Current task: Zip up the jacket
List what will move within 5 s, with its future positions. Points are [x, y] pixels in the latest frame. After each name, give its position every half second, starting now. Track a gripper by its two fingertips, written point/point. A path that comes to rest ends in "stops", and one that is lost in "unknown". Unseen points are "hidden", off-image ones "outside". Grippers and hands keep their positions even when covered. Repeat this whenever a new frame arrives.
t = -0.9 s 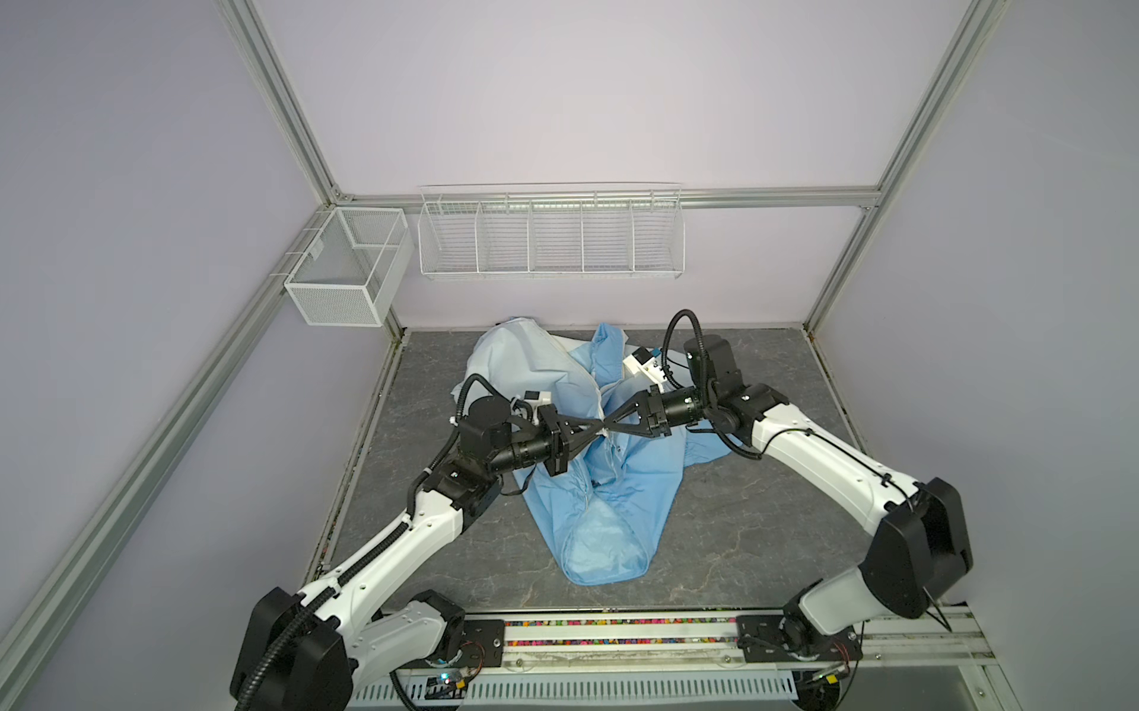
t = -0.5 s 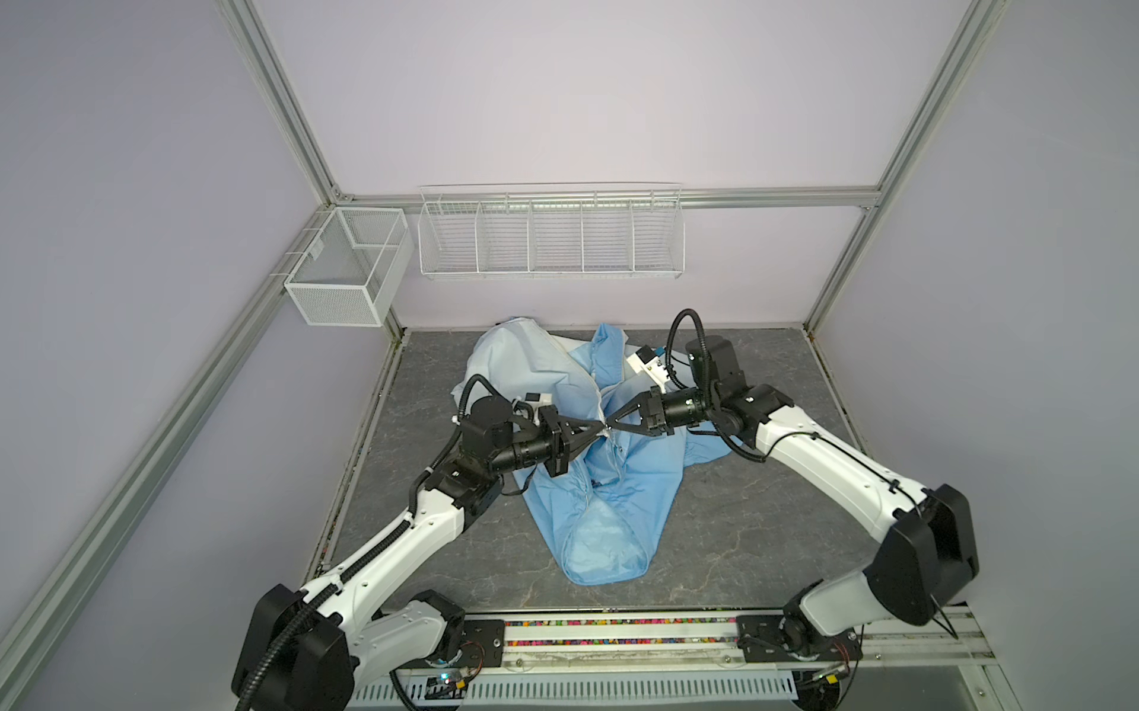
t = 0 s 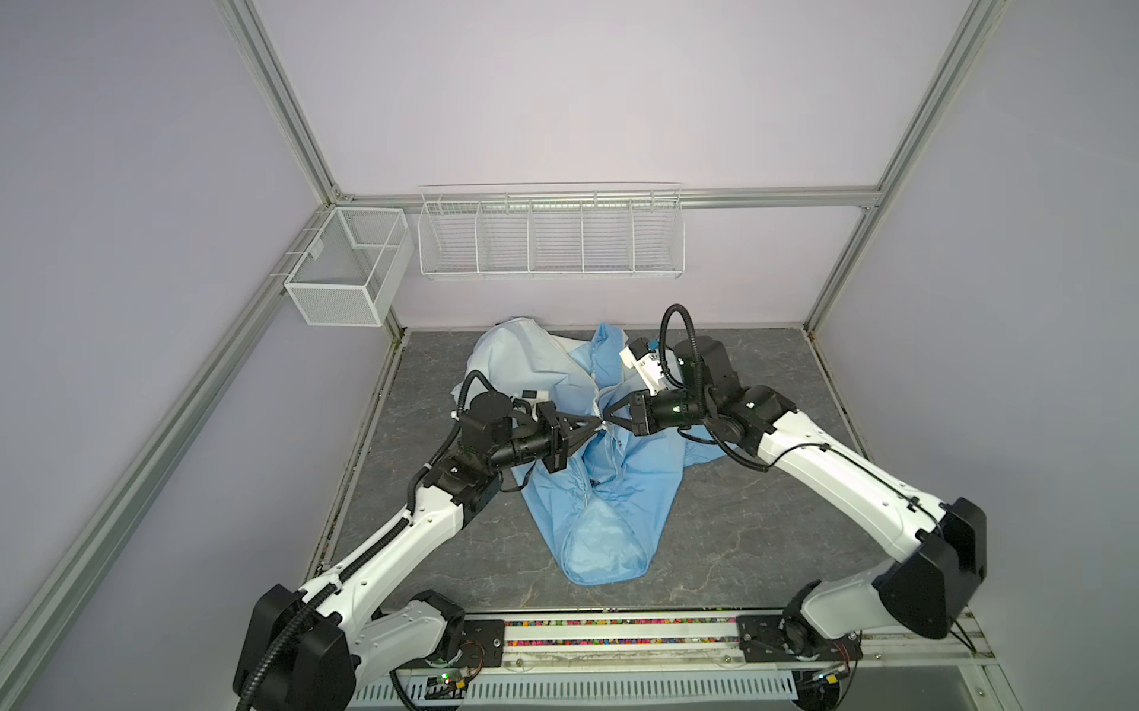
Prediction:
light blue jacket: [591, 437] [591, 437] [591, 437] [591, 437] [591, 437] [591, 437] [591, 437] [592, 438] [594, 442] [593, 421] [599, 405]
robot's left gripper: [600, 424]/[600, 424] [583, 425]/[584, 419] [564, 463]/[569, 444] [561, 473]/[573, 461] [568, 453]/[576, 444] [572, 451]/[573, 450] [566, 457]/[567, 456] [556, 455]/[567, 438] [561, 441]/[562, 440] [487, 324]/[488, 324] [464, 225]/[465, 224]
robot's right gripper: [604, 414]/[606, 414] [591, 412]/[592, 411] [575, 438]/[577, 438] [568, 437]/[569, 437] [568, 437]/[569, 437] [568, 436]/[569, 436] [574, 432]/[575, 432] [584, 420]/[586, 420] [586, 419]/[587, 419] [664, 318]/[666, 319] [776, 304]/[780, 307]

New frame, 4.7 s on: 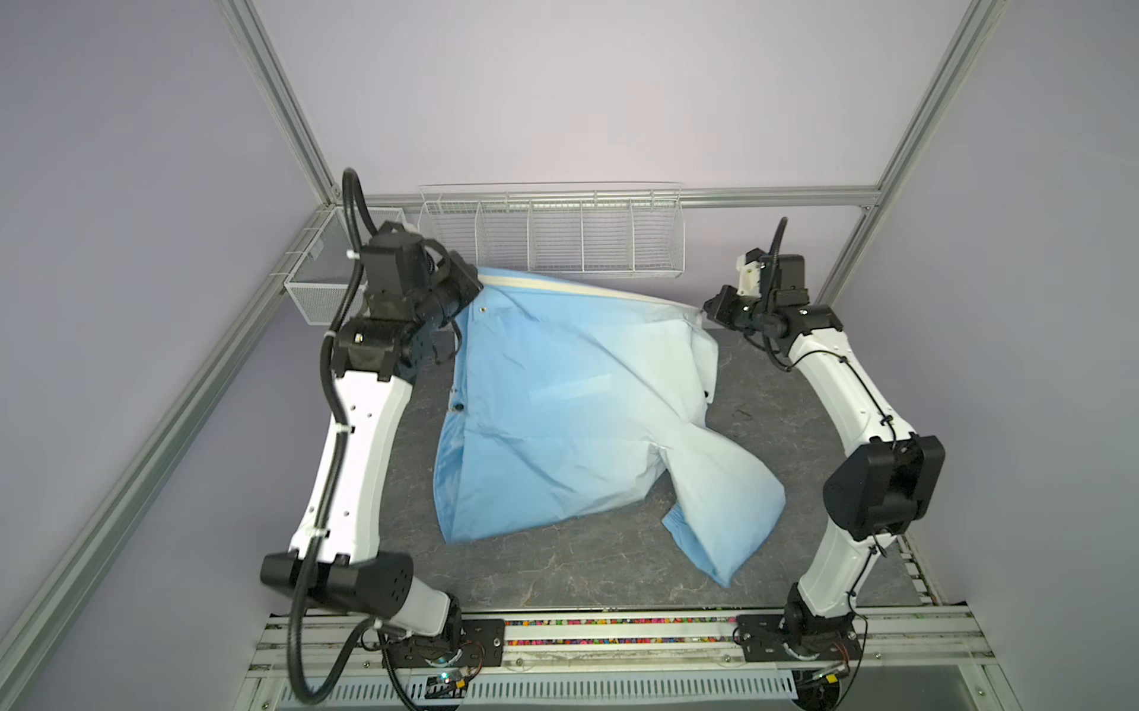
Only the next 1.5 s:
light blue jacket: [593, 411] [602, 402] [610, 394] [614, 391]
robot's left gripper: [471, 272]/[471, 271] [448, 280]/[470, 261] [423, 432]/[466, 412] [424, 434]/[467, 421]
robot's right gripper: [705, 306]/[707, 307] [782, 313]/[806, 333] [784, 379]/[820, 396] [741, 430]/[778, 432]

